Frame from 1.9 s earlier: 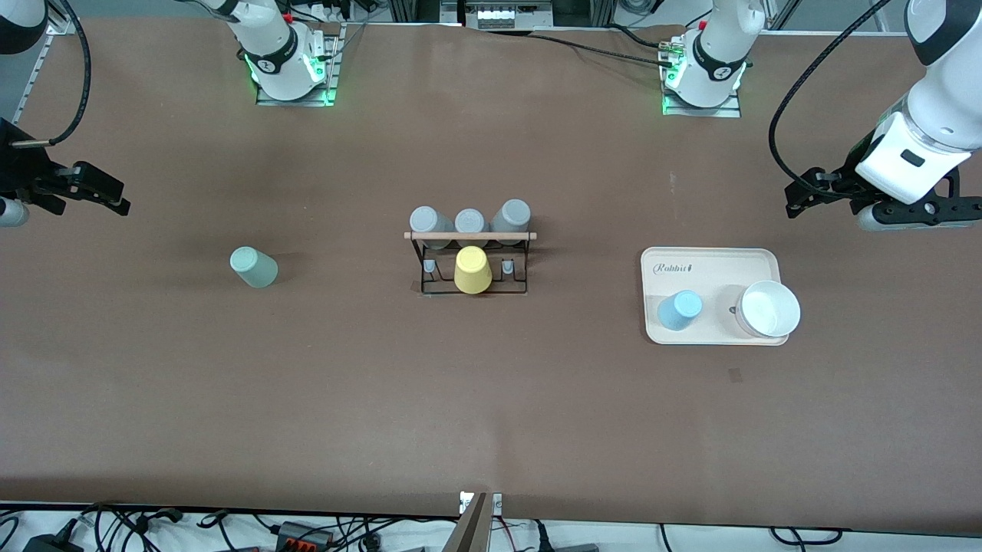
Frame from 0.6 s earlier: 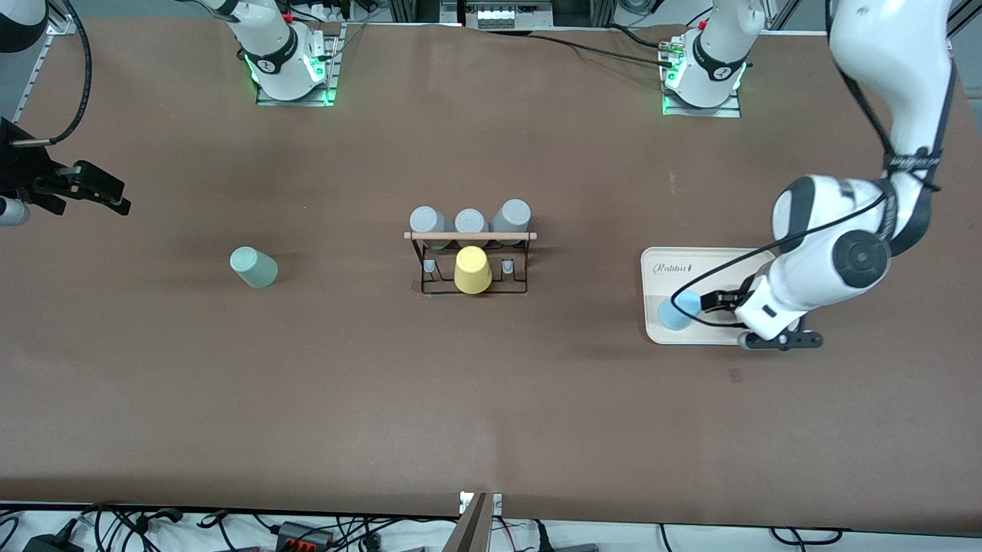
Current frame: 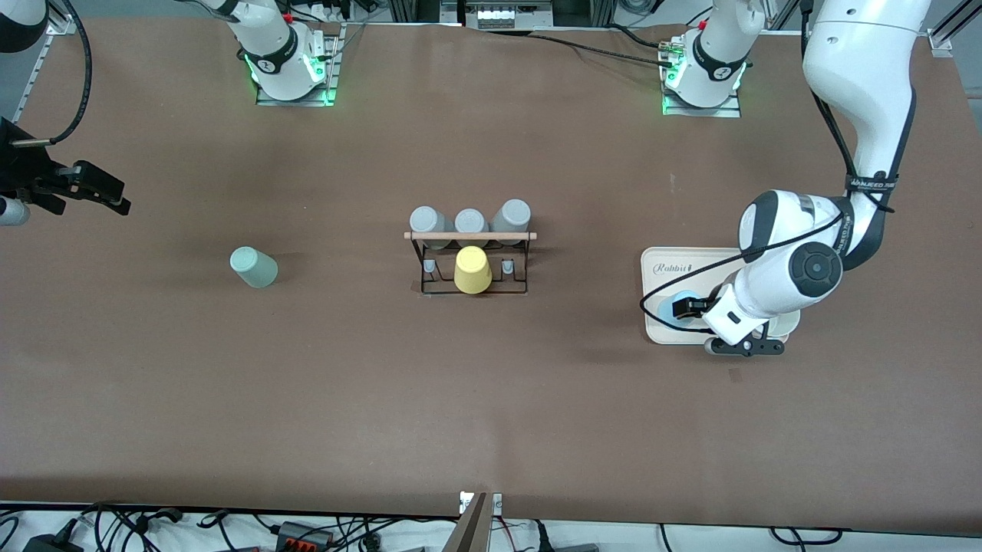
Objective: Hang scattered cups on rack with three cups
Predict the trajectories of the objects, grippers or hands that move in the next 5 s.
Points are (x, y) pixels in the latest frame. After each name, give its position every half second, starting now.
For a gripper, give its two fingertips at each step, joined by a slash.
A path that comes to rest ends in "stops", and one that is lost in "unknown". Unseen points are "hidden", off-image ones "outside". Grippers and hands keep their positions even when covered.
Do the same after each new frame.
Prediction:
light blue cup: (680, 310) (680, 310) (680, 310) (680, 310) (677, 309) (605, 285) (530, 260) (512, 263) (511, 267) hidden (511, 273)
robot's left gripper: (679, 315)/(721, 315) (671, 314)/(712, 316) (669, 314)/(710, 315) (672, 314)/(700, 315) (668, 314)/(697, 316) (600, 294)/(629, 288) (526, 268)/(554, 257) (505, 271)/(534, 261) (499, 272)/(528, 264) (504, 279)/(538, 271) (653, 308)/(703, 289)

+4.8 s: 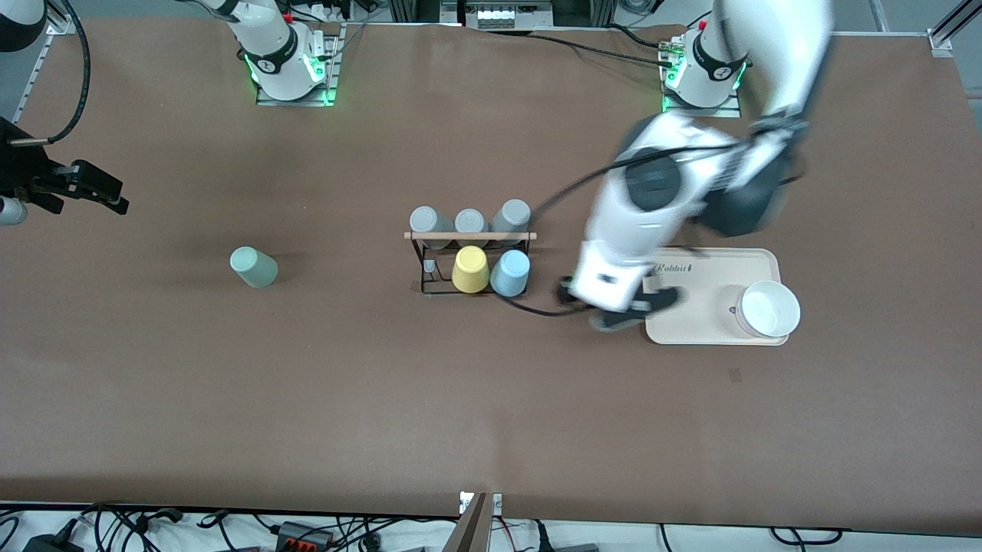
mint green cup: (253, 267) (253, 267) (253, 267) (253, 267) (253, 267) (252, 270) (251, 275) (254, 279) (316, 282) (366, 274) (412, 267)
robot's left gripper: (574, 302)/(621, 286) (763, 272)/(824, 259) (771, 250)/(830, 241) (771, 226)/(830, 219) (775, 226)/(834, 219) (776, 226)/(835, 220) (778, 226)/(837, 221) (779, 226)/(839, 221) (782, 226)/(841, 222) stops
robot's right gripper: (63, 208)/(123, 209) (90, 220)/(147, 220) (183, 257)/(233, 252) (200, 261)/(244, 260) (219, 259)/(259, 259) (223, 263)/(263, 263) (228, 265)/(264, 265) (228, 280)/(258, 278) (288, 281)/(321, 278) (355, 272)/(388, 272) (390, 259)/(423, 262)

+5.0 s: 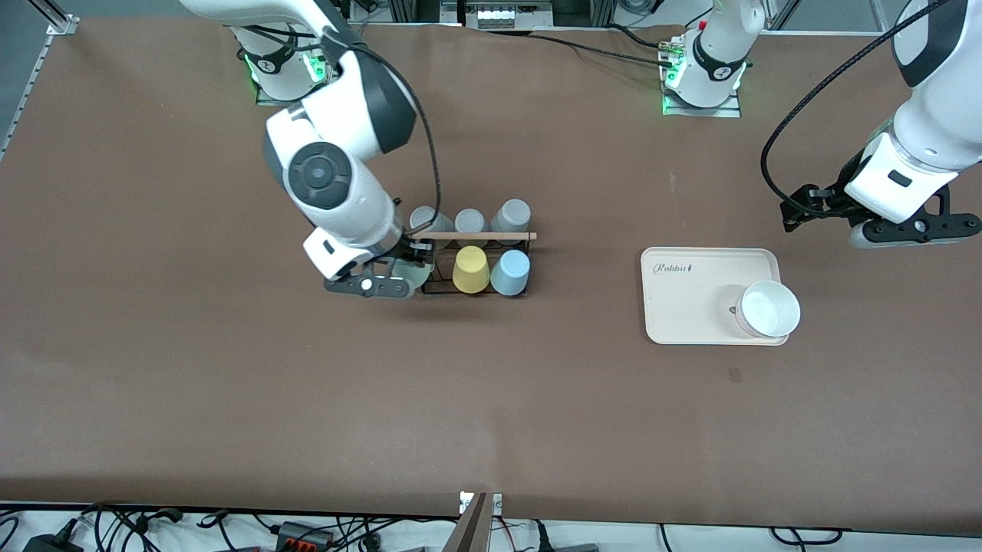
robot's right gripper: (387, 260)/(420, 263) (402, 259)/(434, 262) (407, 259)/(439, 263) (408, 262)/(439, 266) (393, 270)/(438, 276) (311, 288)/(361, 301) (146, 295)/(200, 306) (37, 277)/(98, 281) (35, 245)/(99, 250) (54, 221)/(116, 223) (58, 213)/(119, 214)

